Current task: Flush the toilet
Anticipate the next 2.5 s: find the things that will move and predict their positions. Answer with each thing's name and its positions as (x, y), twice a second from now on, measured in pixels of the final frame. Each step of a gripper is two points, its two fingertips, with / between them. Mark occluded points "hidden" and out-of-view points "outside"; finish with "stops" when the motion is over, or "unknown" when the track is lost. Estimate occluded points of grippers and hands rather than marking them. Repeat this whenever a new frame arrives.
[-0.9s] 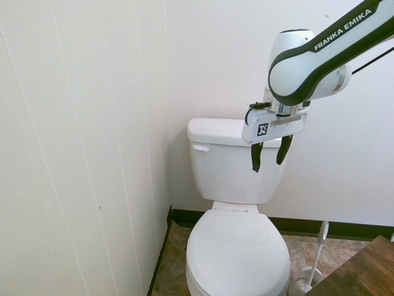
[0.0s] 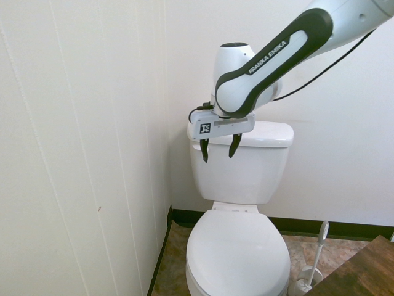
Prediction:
robot gripper: (206, 163)/(230, 158) (193, 151)/(216, 148) (193, 144)/(208, 142) (198, 141)/(204, 140) (199, 146)/(200, 146) (199, 150)/(201, 150)

